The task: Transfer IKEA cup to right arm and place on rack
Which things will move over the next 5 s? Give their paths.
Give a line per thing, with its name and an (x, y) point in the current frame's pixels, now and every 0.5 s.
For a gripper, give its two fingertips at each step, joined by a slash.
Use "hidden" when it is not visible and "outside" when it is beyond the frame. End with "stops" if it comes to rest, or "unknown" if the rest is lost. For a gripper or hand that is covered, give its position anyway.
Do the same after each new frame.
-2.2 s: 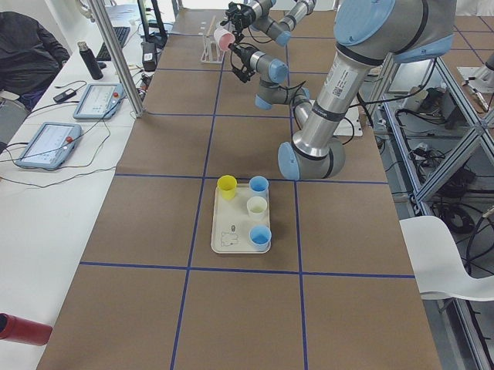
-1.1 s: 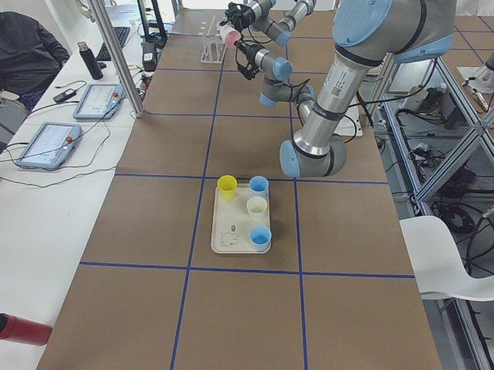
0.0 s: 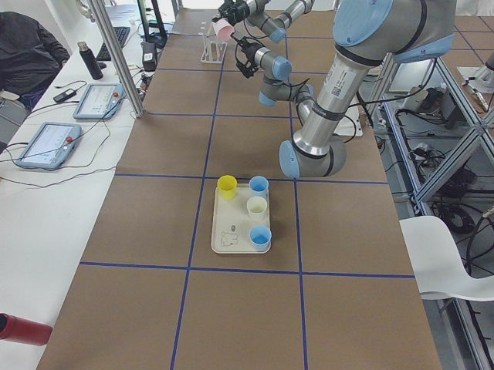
pink cup: (223, 29) (217, 26) (211, 22) (213, 22) (217, 23) (221, 23) (221, 24) (220, 25) stops
robot's left gripper: (242, 49)/(232, 35) (239, 49)/(231, 34) (239, 55)/(231, 39) (239, 57)/(232, 41) (240, 58)/(232, 42) (240, 61)/(233, 45) stops
robot's right gripper: (214, 23)/(217, 36) (202, 23)/(205, 32) (202, 18)/(205, 19) (206, 16)/(208, 11) (211, 20)/(213, 14) (215, 22)/(218, 17) (214, 25)/(216, 20) stops

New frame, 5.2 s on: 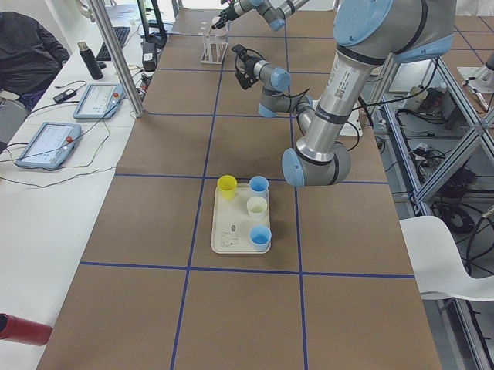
robot's left gripper: (241, 65)/(234, 49) (241, 65)/(234, 50) (241, 66)/(234, 50) (242, 66)/(234, 50) (242, 66)/(234, 50) (242, 66)/(234, 50) (242, 64)/(234, 48) (241, 66)/(234, 48) (226, 85)/(221, 63) (216, 122)/(215, 99) (225, 155)/(227, 133)
robot's right gripper: (213, 29)/(216, 22) (213, 31)/(215, 25) (214, 31)/(216, 25) (215, 30)/(217, 23) (215, 27)/(218, 20) (215, 26)/(219, 17) (215, 24)/(218, 15) (218, 17)/(220, 9) (222, 18)/(224, 12) (223, 24)/(226, 24) (225, 31)/(229, 34)

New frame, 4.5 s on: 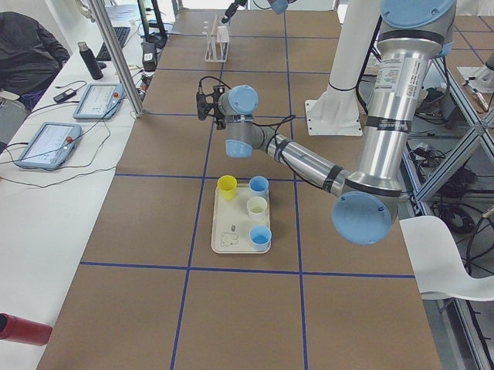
yellow cup: (227, 187) (227, 187) (227, 187) (227, 187) (227, 187) (227, 188) (227, 188) (227, 184) (224, 175) (213, 146) (202, 117)
robot's left gripper: (216, 121)/(214, 97) (225, 155)/(227, 132) (228, 175)/(232, 155) (224, 190)/(230, 171) (221, 196)/(229, 178) (218, 200)/(226, 182) (219, 199)/(224, 185) (221, 194)/(223, 189) (221, 184)/(222, 183) (206, 162)/(207, 161) (199, 123)/(199, 122)
robot's right gripper: (223, 24)/(226, 23) (225, 30)/(229, 34) (225, 37)/(230, 42) (223, 40)/(228, 45) (223, 40)/(228, 45) (223, 40)/(228, 45) (223, 40)/(228, 45) (223, 39)/(228, 45) (224, 39)/(229, 44) (224, 37)/(229, 43) (222, 34)/(227, 42)

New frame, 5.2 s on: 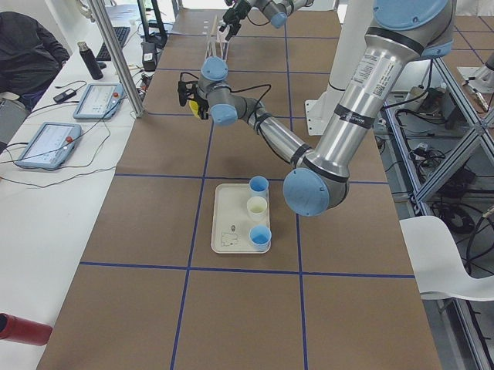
yellow cup: (198, 106) (195, 93) (196, 78) (202, 61) (207, 50) (211, 51) (214, 49) (217, 48) (221, 46) (224, 44) (226, 44)
robot's left gripper: (200, 113)/(200, 113) (198, 99)/(198, 99) (198, 84)/(198, 84) (206, 59)/(205, 59) (214, 59)/(214, 58) (216, 58)/(215, 58) (219, 57)/(218, 57) (223, 56)/(222, 56) (226, 55)/(225, 54) (230, 52)/(229, 52) (232, 51)/(231, 50)
robot's right gripper: (222, 33)/(227, 41) (222, 34)/(226, 46) (221, 33)/(226, 48) (219, 34)/(224, 50) stops

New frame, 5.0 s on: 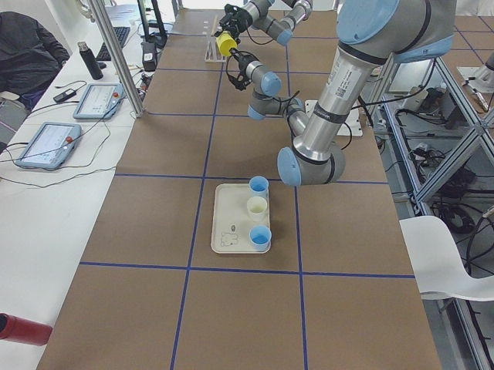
yellow cup: (226, 44) (223, 40) (219, 37) (215, 34) (212, 30) (210, 27) (215, 26) (219, 25) (221, 28) (221, 33) (221, 38)
robot's left gripper: (232, 51)/(231, 50) (238, 56)/(229, 46) (239, 58)/(228, 45) (236, 60)/(227, 45) (229, 69)/(223, 51) (226, 72)/(221, 53) stops
robot's right gripper: (216, 37)/(222, 51) (216, 38)/(220, 49) (208, 30)/(212, 41) (196, 26)/(200, 33) (197, 29)/(201, 27) (206, 27)/(209, 21) (213, 24)/(216, 18) (215, 25)/(218, 19) (215, 29)/(218, 22) (218, 36)/(221, 29) (219, 37)/(222, 28)

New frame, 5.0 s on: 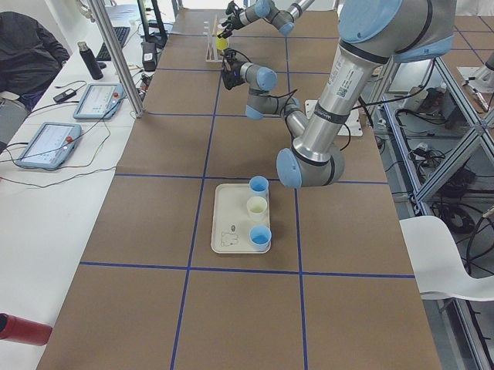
robot's left gripper: (227, 73)/(223, 55) (227, 73)/(222, 54) (218, 86)/(216, 65) (212, 134)/(217, 112) (217, 180)/(226, 159) (231, 221)/(243, 201) (242, 244)/(255, 225) (248, 254)/(260, 234) (252, 254)/(264, 235) (253, 254)/(261, 242) (253, 243)/(253, 242)
robot's right gripper: (219, 38)/(222, 28) (220, 35)/(223, 25) (224, 35)/(226, 26) (233, 41)/(233, 38) (234, 44)/(237, 46) (233, 47)/(237, 51) (233, 49)/(237, 52) stops

